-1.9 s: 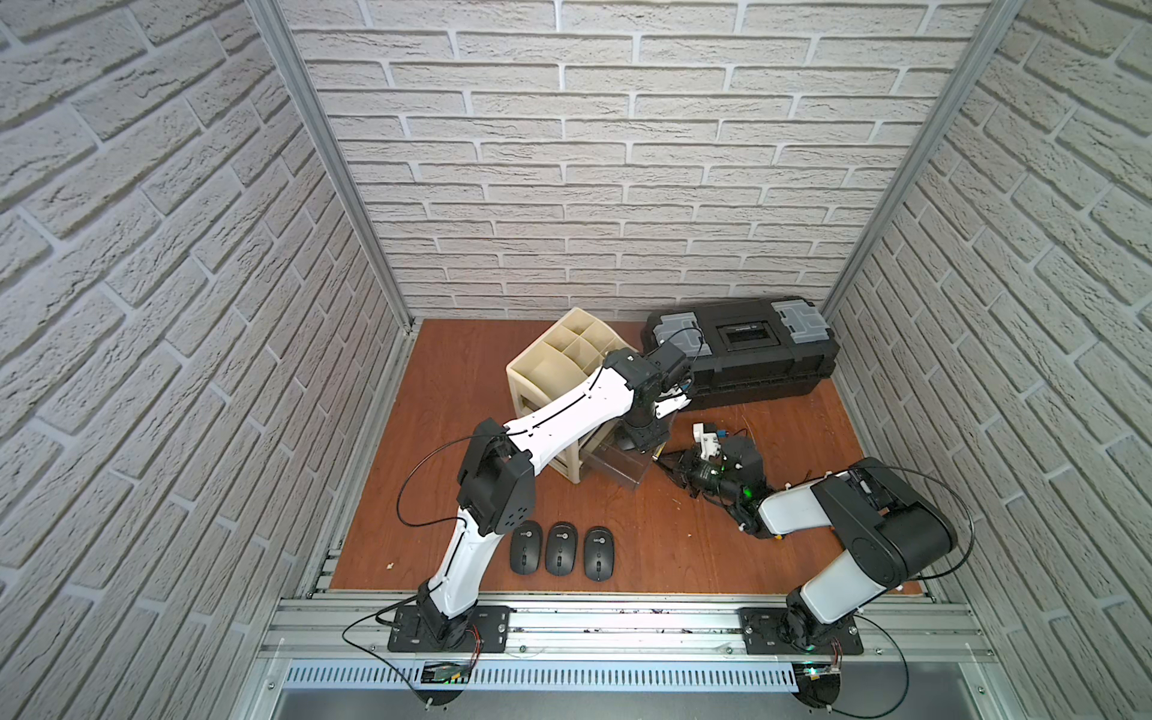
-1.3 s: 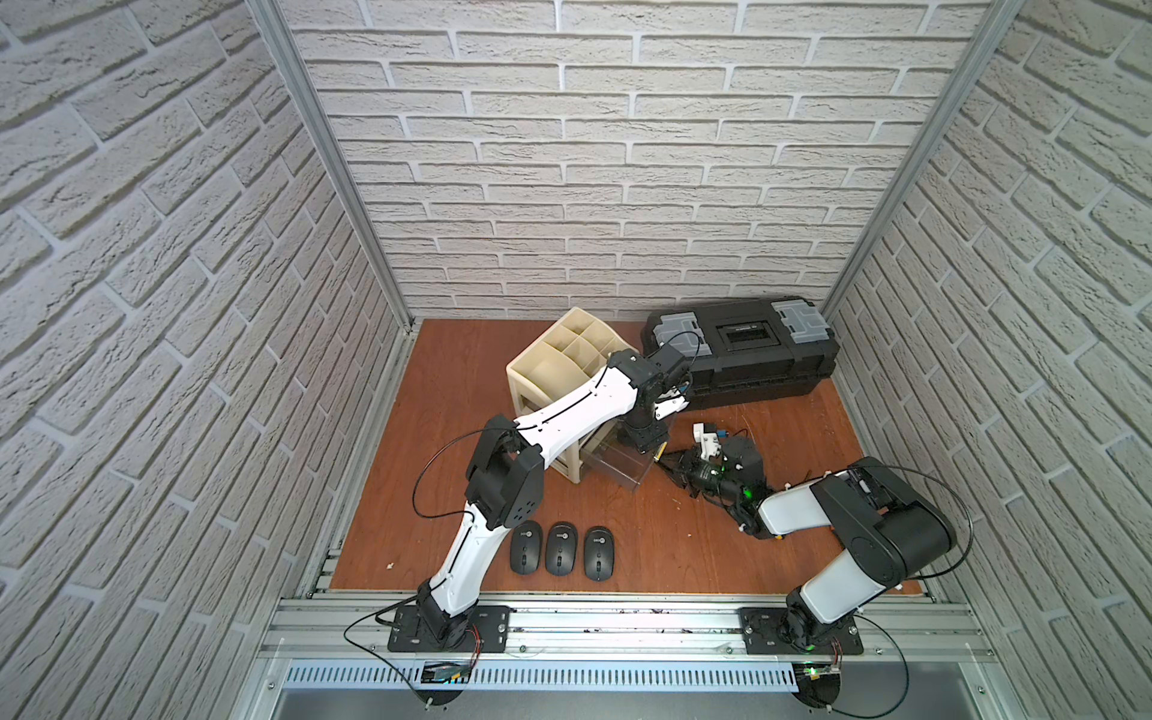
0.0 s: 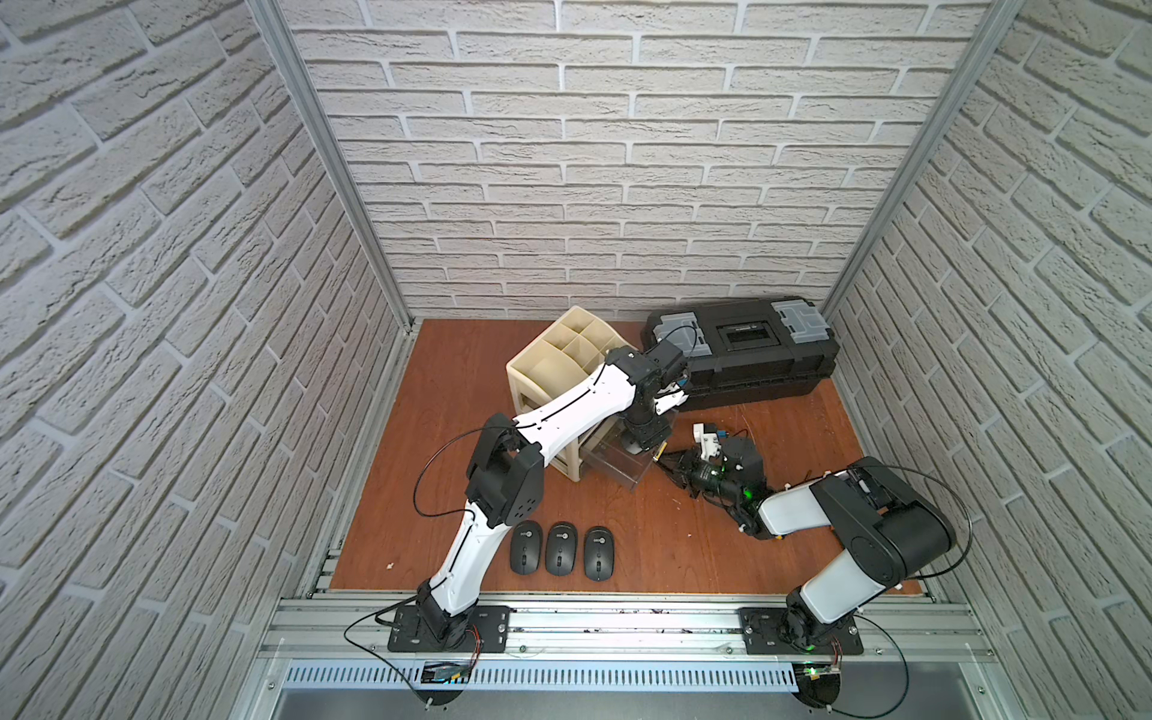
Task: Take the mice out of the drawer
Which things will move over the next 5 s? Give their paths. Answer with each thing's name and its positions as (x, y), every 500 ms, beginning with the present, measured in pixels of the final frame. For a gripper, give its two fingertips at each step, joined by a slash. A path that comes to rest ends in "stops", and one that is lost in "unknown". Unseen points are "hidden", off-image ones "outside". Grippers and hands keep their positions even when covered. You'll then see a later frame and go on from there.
robot's right gripper: (652, 458)/(652, 459) (650, 456)/(650, 457) (648, 456)/(648, 457) (648, 454)/(648, 455) (650, 445)/(650, 446) (649, 444)/(650, 444) (654, 447)/(655, 448) (647, 451)/(647, 452) (637, 440)/(637, 441) stops

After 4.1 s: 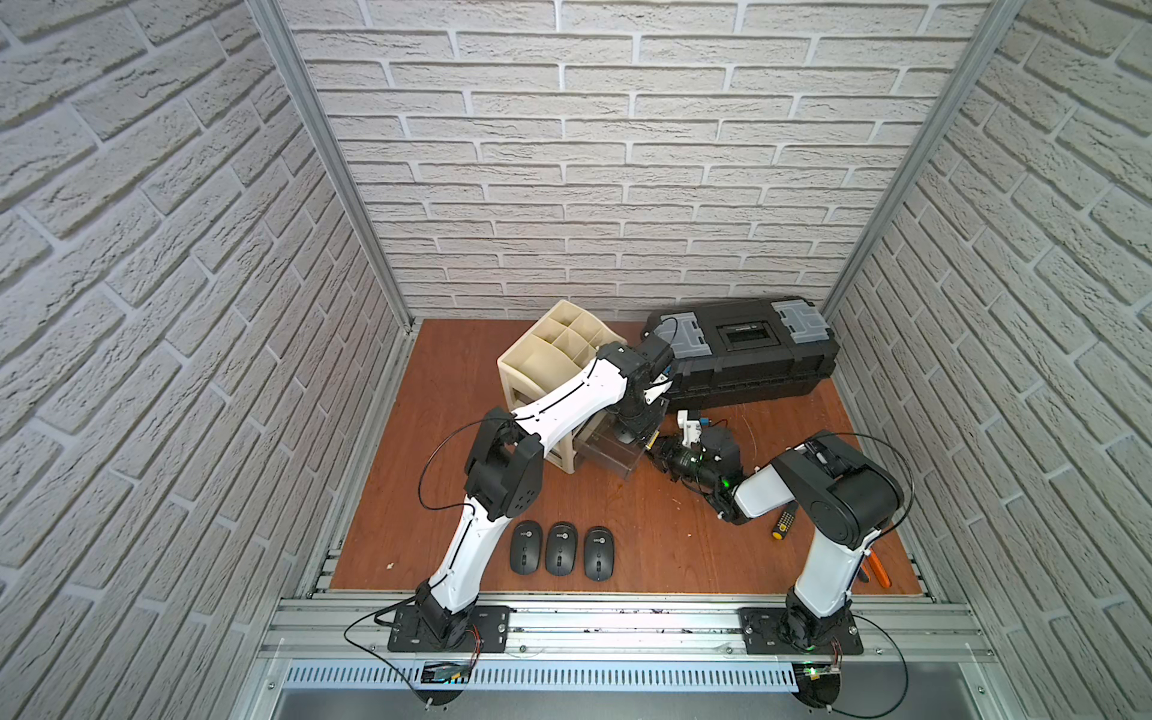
black computer mouse: (628, 427) (626, 427) (627, 427) (630, 452) (635, 507) (643, 550) (637, 558) stops
robot's left gripper: (624, 416)/(647, 436) (622, 417)/(642, 434) (620, 410)/(640, 430) (617, 420)/(644, 439) (614, 504)/(646, 511) (628, 538)/(660, 542) (618, 556)/(648, 556) (618, 555)/(648, 555) (615, 554)/(649, 555) (634, 535)/(669, 541) (631, 425)/(672, 440)

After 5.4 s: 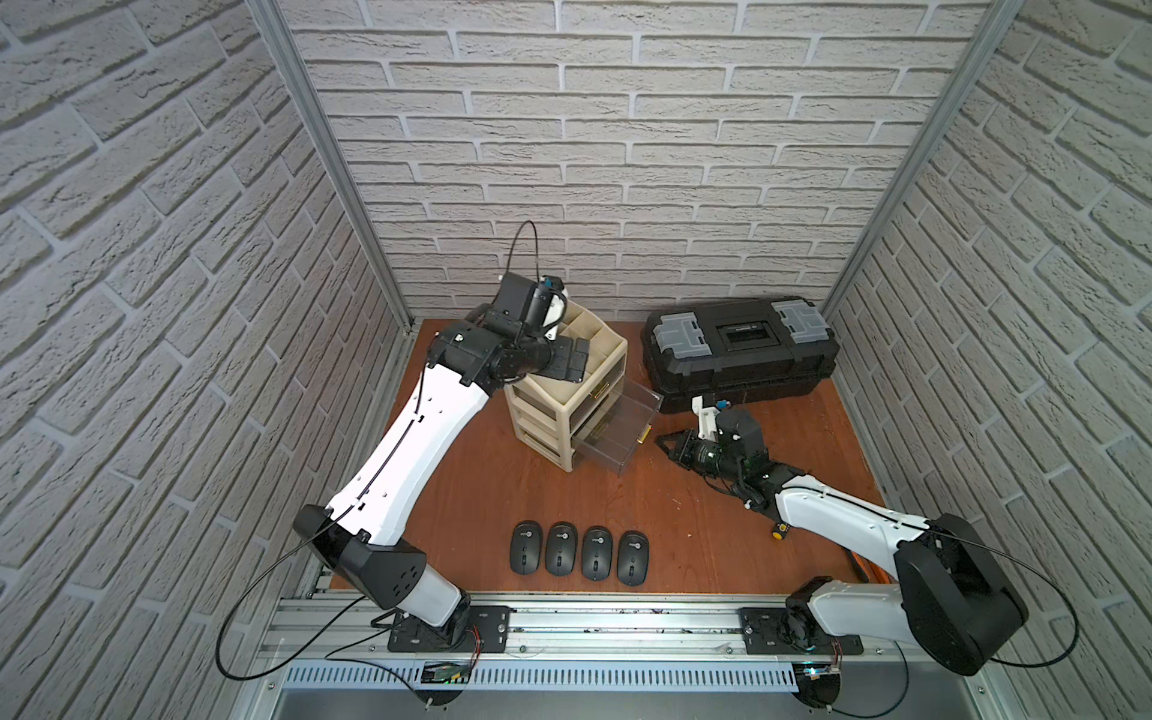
translucent drawer with gold handle: (617, 425) (617, 425) (616, 423) (595, 411) (578, 400) stops
robot's left gripper: (537, 349)/(586, 359) (479, 331)/(524, 334) (511, 340)/(548, 342) (520, 342)/(557, 346) (521, 340)/(557, 345) (522, 337)/(558, 343) (525, 335)/(561, 342) stops
robot's right gripper: (655, 440)/(656, 441) (654, 448)/(654, 448) (637, 439)/(638, 439) (606, 429)/(607, 430) (592, 422)/(593, 422) (607, 437)/(608, 437) (629, 447)/(636, 453) (617, 433)/(621, 441) (611, 423)/(615, 431) (607, 423)/(610, 430) (603, 423)/(605, 428)

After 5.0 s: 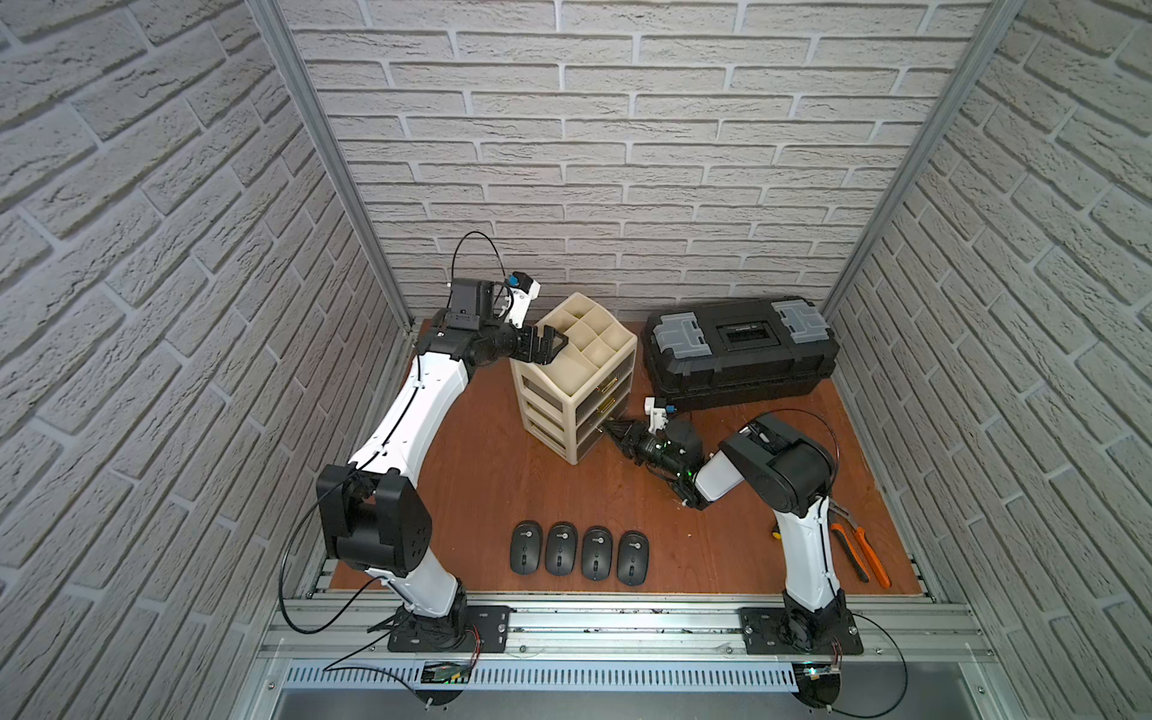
translucent drawer with gold handle: (583, 414) (589, 417) (609, 431) (625, 442) stops
black computer mouse: hidden hidden (597, 441) (610, 451) stops
robot's left gripper: (532, 334)/(568, 343) (533, 333)/(569, 342) (531, 333)/(567, 342) (530, 333)/(566, 342) (529, 341)/(566, 348) (511, 324)/(551, 329) (557, 349)/(596, 367) (615, 406)/(641, 426) (623, 425)/(645, 443) (615, 436)/(637, 454) (609, 442)/(634, 462)
robot's right gripper: (603, 423)/(605, 428) (609, 427)/(610, 430) (626, 441)/(627, 444) (646, 454)/(647, 457) (650, 459)/(651, 462) (653, 458)/(660, 467) (674, 447)/(701, 455) (690, 473)/(725, 467) (698, 491)/(733, 482) stops

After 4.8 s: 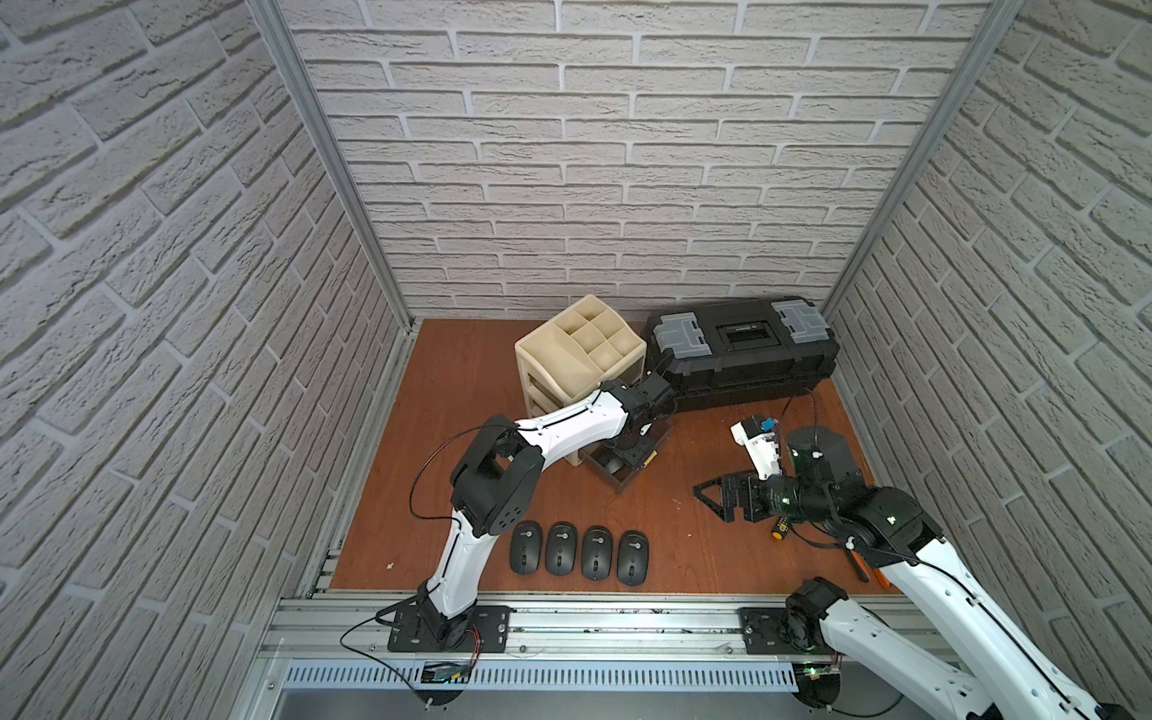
black computer mouse: (616, 455) (616, 454) (616, 454) (623, 453) (629, 452) (657, 475) (681, 520) (674, 544) (666, 550) stops
robot's left gripper: (610, 440)/(634, 460) (607, 440)/(632, 461) (606, 447)/(628, 463) (608, 440)/(628, 459) (619, 432)/(640, 452) (644, 451)/(673, 466) (669, 508)/(701, 516) (659, 541)/(690, 545) (652, 546)/(682, 550) (644, 542)/(682, 550) (658, 499)/(695, 509)
robot's right gripper: (696, 490)/(731, 482) (695, 490)/(730, 482) (695, 490)/(730, 482) (694, 489)/(729, 481) (696, 486)/(731, 479) (715, 496)/(748, 482) (746, 527)/(783, 510) (756, 535)/(794, 517) (752, 536)/(791, 521) (748, 533)/(786, 520) (743, 497)/(778, 494)

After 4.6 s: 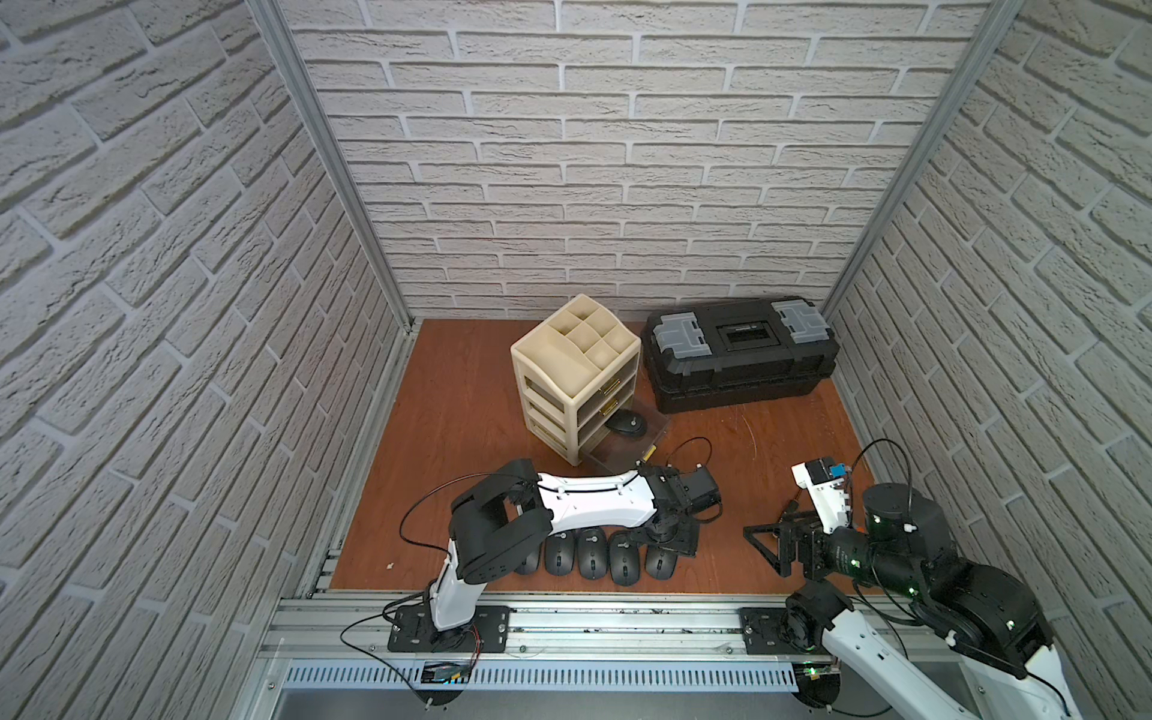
beige drawer organizer: (576, 378) (576, 378) (576, 378) (576, 378) (575, 377) (574, 376) (567, 373) (555, 366) stops
translucent drawer with gold handle: (583, 398) (583, 398) (583, 398) (583, 398) (582, 397) (581, 396) (574, 392) (563, 386) stops
translucent drawer with gold handle: (625, 443) (625, 443) (625, 443) (624, 443) (624, 442) (623, 441) (614, 440) (600, 437) stops
robot's left gripper: (646, 539)/(685, 547) (660, 480)/(691, 489) (646, 424)/(648, 425) (641, 418)/(642, 419) (629, 412)/(630, 413) (628, 413)/(629, 414) (616, 417)/(617, 418) (600, 402)/(600, 403) (607, 403)/(608, 404) (607, 404)/(607, 404) (598, 413)/(598, 414)
robot's right gripper: (746, 531)/(783, 519) (741, 488)/(774, 487) (718, 469)/(748, 474) (719, 467)/(749, 472) (719, 471)/(750, 477) stops

